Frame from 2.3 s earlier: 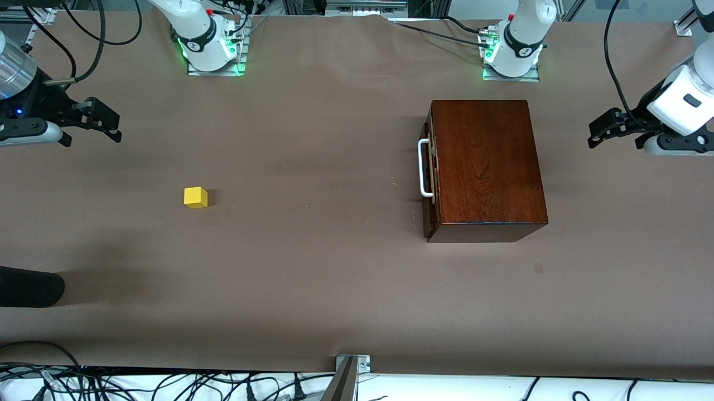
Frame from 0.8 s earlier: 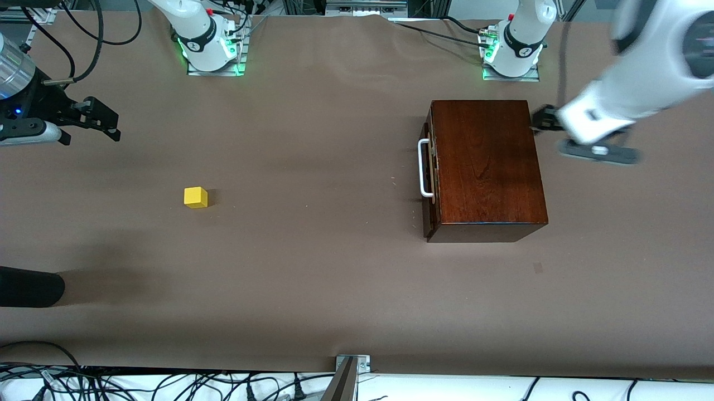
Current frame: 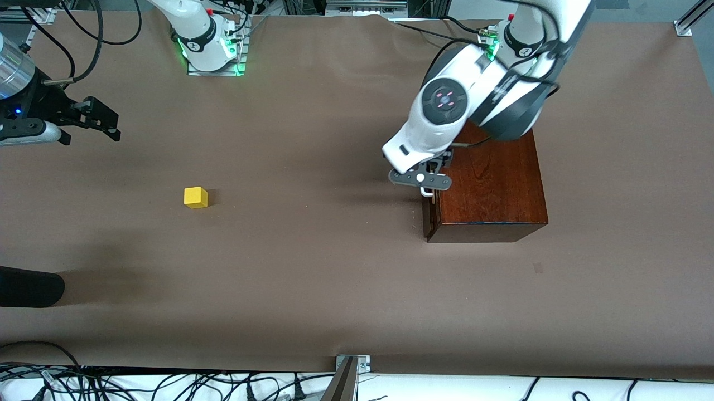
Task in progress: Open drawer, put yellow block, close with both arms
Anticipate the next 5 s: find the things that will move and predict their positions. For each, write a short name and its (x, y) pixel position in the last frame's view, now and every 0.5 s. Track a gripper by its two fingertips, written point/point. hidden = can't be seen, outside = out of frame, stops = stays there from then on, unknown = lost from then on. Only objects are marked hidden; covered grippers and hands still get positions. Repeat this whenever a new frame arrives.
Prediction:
wooden drawer with white handle: (477, 169) (477, 169) (477, 169) (474, 169) (459, 169) (450, 169) (440, 169) stops
robot's left gripper: (397, 157)/(431, 162) (393, 163)/(426, 163) (393, 167)/(424, 167) (387, 169)/(418, 168) (368, 166)/(398, 165) (352, 166)/(383, 166) (347, 166)/(379, 165) (352, 146)/(388, 143) (423, 144)/(466, 147) (523, 141)/(568, 152) (596, 150)/(643, 157)

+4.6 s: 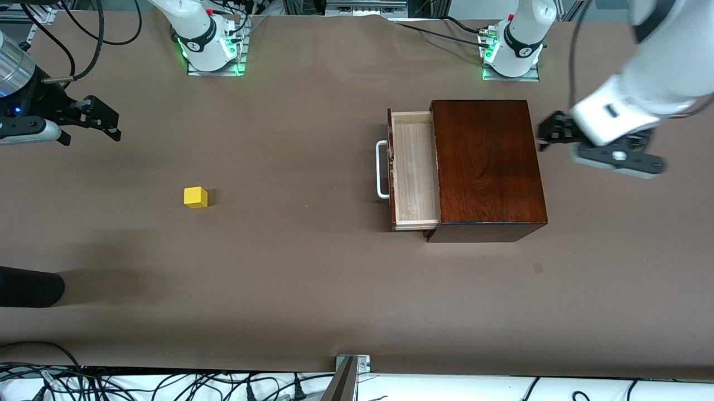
yellow block: (195, 197) (195, 197) (195, 197) (195, 197) (195, 197) (195, 197) (195, 197) (195, 197) (197, 197) (201, 197) (225, 193)
robot's left gripper: (547, 146)/(593, 156) (603, 149)/(651, 155) (608, 146)/(654, 150) (619, 146)/(665, 147) (615, 134)/(661, 136) (590, 130)/(636, 135) (591, 129)/(637, 135) (591, 122)/(637, 128) (588, 120)/(633, 125) (579, 119)/(623, 126) (596, 121)/(642, 126)
robot's right gripper: (71, 141)/(117, 138) (71, 141)/(117, 138) (76, 143)/(121, 139) (102, 159)/(142, 155) (130, 182)/(167, 178) (160, 197)/(192, 194) (176, 200)/(205, 197) (178, 206)/(206, 202) (187, 202)/(204, 200) (187, 205)/(204, 202) (213, 201)/(232, 193)

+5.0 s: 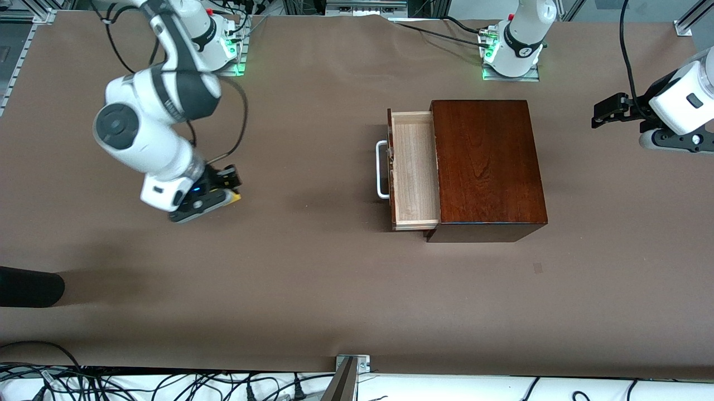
yellow block: (228, 193) (307, 169) (369, 137) (389, 141) (409, 145) (408, 148) stops
robot's right gripper: (218, 200)/(237, 192) (302, 175)/(318, 161) (372, 145)/(380, 129) (409, 144)/(410, 128) (415, 153)/(416, 138) (413, 157)/(412, 142) (411, 160)/(410, 144) (410, 165)/(409, 144) (414, 160)/(417, 132) (346, 168)/(363, 136) (204, 198)/(243, 166)

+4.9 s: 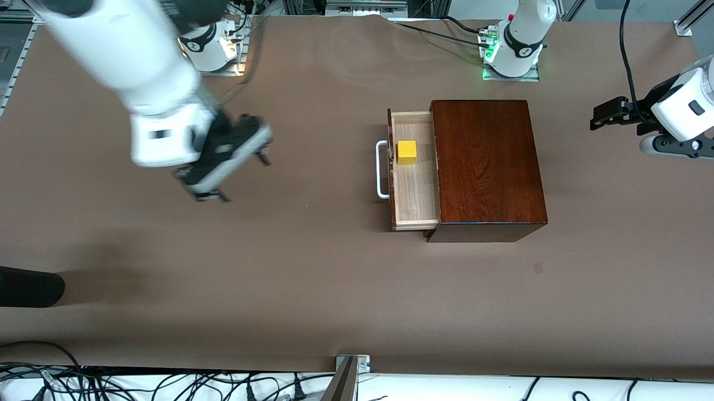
robot's left gripper: (594, 123)/(638, 128) (580, 124)/(623, 132) (496, 140)/(533, 156) (430, 139)/(464, 162) (402, 139)/(433, 164) (384, 133)/(411, 159) (348, 130)/(372, 157) (332, 119)/(352, 147) (331, 121)/(336, 152) (353, 145)/(353, 174) (369, 149)/(369, 178)
robot's right gripper: (227, 198)/(264, 165) (124, 170)/(168, 148) (88, 149)/(132, 137) (69, 150)/(114, 143) (65, 150)/(111, 144) (65, 152)/(110, 146) stops

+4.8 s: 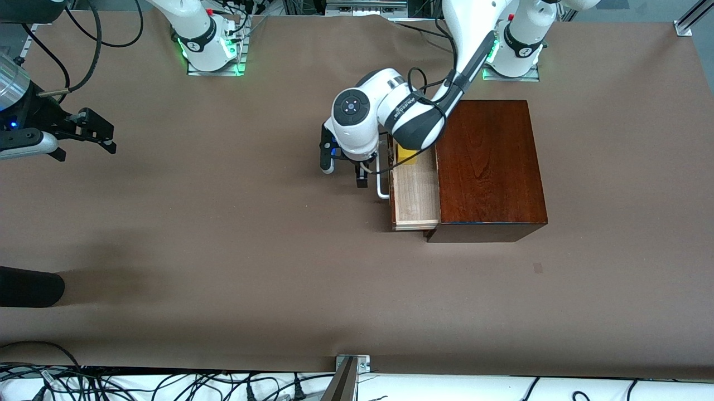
wooden drawer with white handle: (435, 169) (437, 169) (440, 169) (445, 169) (457, 169) (470, 169) (475, 169) stops
robot's left gripper: (364, 151)/(364, 181) (377, 146)/(378, 177) (379, 147)/(381, 177) (381, 147)/(382, 177) (403, 149)/(406, 180) (409, 150)/(412, 181) (412, 151)/(416, 182) (414, 152)/(418, 183) (415, 152)/(418, 183) (413, 153)/(418, 185) (432, 172)/(444, 207)

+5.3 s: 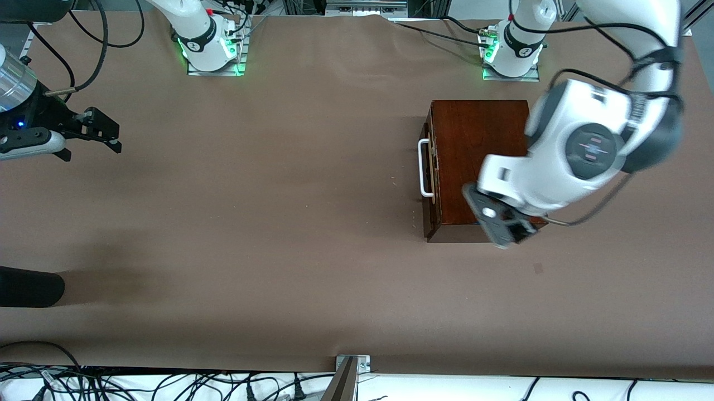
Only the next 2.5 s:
robot's left gripper: (484, 197)/(504, 231) (540, 210)/(567, 244) (561, 214)/(593, 248) (581, 180)/(627, 201) (610, 145)/(662, 156) (609, 142)/(660, 154)

